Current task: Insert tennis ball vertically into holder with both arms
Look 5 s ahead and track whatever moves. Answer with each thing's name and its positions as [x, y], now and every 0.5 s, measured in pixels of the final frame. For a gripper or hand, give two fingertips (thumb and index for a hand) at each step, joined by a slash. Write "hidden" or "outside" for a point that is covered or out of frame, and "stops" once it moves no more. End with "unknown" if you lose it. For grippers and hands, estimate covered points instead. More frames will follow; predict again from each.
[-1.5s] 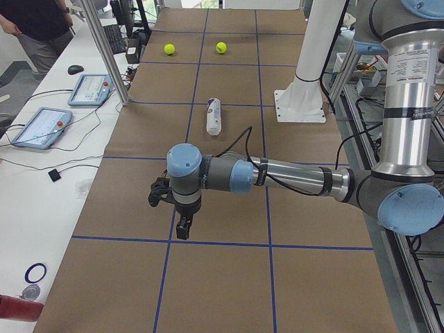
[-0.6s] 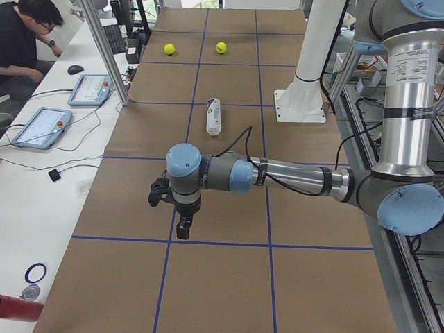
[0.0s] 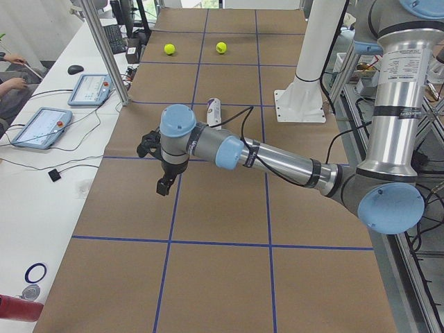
hand on the left: [24, 82]/[27, 87] [23, 79]/[25, 83] [21, 76]/[24, 79] [23, 74]/[27, 78] [29, 73]/[34, 78] [32, 74]/[37, 80] [26, 81]/[31, 85] [23, 85]/[27, 89] stops
hand on the right: [21, 59]/[26, 63] [21, 62]/[27, 67] [22, 65]/[27, 70] [27, 65]/[32, 71] [37, 62]/[41, 68] [45, 61]/[49, 66] [48, 62]/[52, 68] stops
robot's left gripper: [165, 190]/[179, 171] [165, 143]/[182, 130] [179, 107]/[197, 99] [189, 94]/[205, 89] [198, 92]/[214, 89] [203, 91]/[219, 89] [202, 95]/[217, 94] [201, 98]/[217, 98] [203, 100]/[218, 99] [204, 101]/[220, 101] [206, 103]/[221, 102]

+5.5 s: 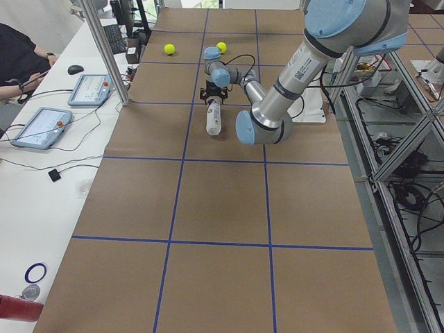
white tennis ball can: [214, 116] [214, 116] [214, 116] [212, 112] [208, 95] [206, 78] [201, 76] [196, 75] [194, 77] [192, 80] [193, 82]
hand on the left: [19, 87]/[24, 90] [22, 86]/[26, 89] [24, 85]/[29, 87] [25, 85]/[30, 88] [25, 85]/[30, 88] [25, 85]/[29, 88] [25, 85]/[29, 87] [25, 84]/[30, 87] [27, 84]/[32, 86] stops
robot's left gripper: [207, 104]/[222, 104] [207, 105]/[222, 105] [208, 105]/[222, 105] [206, 100]/[219, 100] [202, 84]/[215, 84] [198, 62]/[211, 61] [189, 50]/[202, 47] [182, 55]/[195, 51] [180, 60]/[192, 54] [178, 62]/[190, 55] [177, 67]/[189, 59]

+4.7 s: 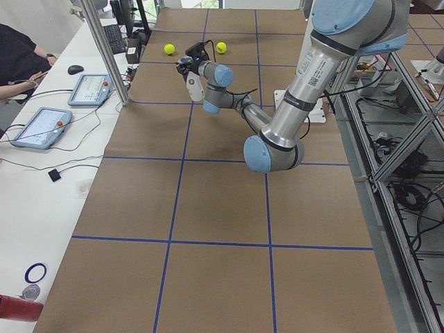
white tennis ball can: [191, 80] [194, 83] [196, 85] [199, 87] [202, 90] [204, 91] [206, 92] [208, 93] [209, 94] stops
robot's left gripper: [178, 63]/[189, 55] [178, 67]/[190, 59] [183, 70]/[195, 62] [184, 76]/[196, 68] [189, 77]/[200, 69] [191, 76]/[202, 69] [195, 78]/[206, 71] [196, 80]/[208, 73] stops

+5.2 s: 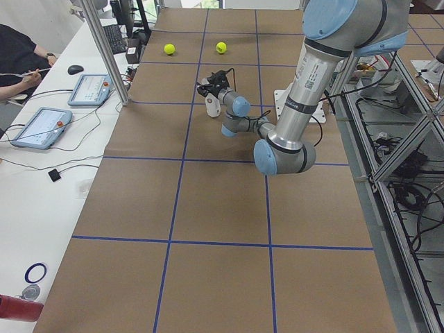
robot's left gripper: [198, 83]/[212, 74] [198, 83]/[212, 74] [198, 80]/[212, 72] [202, 84]/[217, 75] [208, 98]/[222, 89] [212, 110]/[226, 102] stops
robot's right gripper: [218, 1]/outside [218, 1]/outside [218, 1]/outside [218, 1]/outside [218, 1]/outside [218, 1]/outside [215, 4]/outside [216, 15]/[215, 9] [216, 28]/[217, 23] [218, 40]/[218, 34] [220, 47]/[219, 40]

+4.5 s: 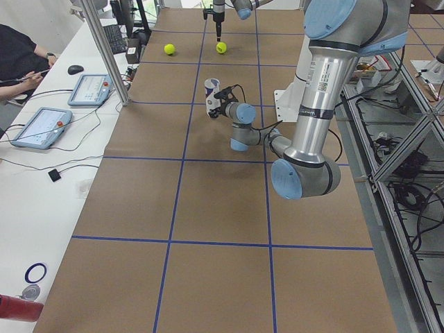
yellow tennis ball: [221, 48] [221, 48] [221, 48] [221, 49] [215, 43] [209, 37] [208, 33] [207, 32] stops
robot's right gripper: [218, 40]/[218, 34] [220, 47]/[220, 40] [222, 50]/[221, 43] [221, 51]/[220, 46] [217, 46]/[216, 41] [210, 38]/[209, 35] [208, 35]/[207, 32] [208, 33]/[207, 31] stops

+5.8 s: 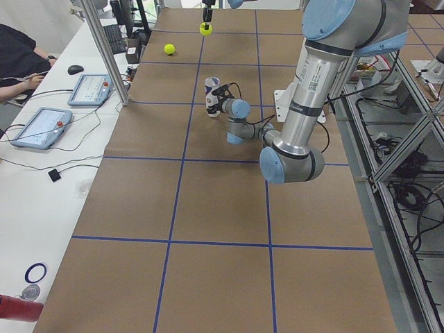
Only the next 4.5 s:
yellow tennis ball: [205, 29] [208, 33] [209, 35] [210, 39] [212, 45] [211, 51] [208, 57] [206, 63] [203, 67] [202, 69]
hand on the left: [35, 78]/[41, 80] [35, 78]/[41, 80] [35, 78]/[41, 80] [31, 74]/[37, 76] [22, 65]/[29, 68] [19, 62]/[26, 66] [19, 63]/[26, 67] stops
hand on the right: [51, 64]/[53, 69] [51, 64]/[53, 69] [51, 64]/[53, 69] [46, 67]/[49, 72] [37, 73]/[42, 80] [32, 76]/[37, 84] [29, 79]/[34, 87] [27, 81]/[32, 89] stops
robot's right gripper: [207, 31]/[205, 29] [209, 33]/[207, 33] [209, 36]/[207, 36] [210, 38]/[208, 37] [212, 44]/[209, 43] [214, 52]/[211, 51] [214, 55]/[211, 54] [209, 64]/[206, 62] [203, 70]/[201, 67] [203, 72]/[201, 69]

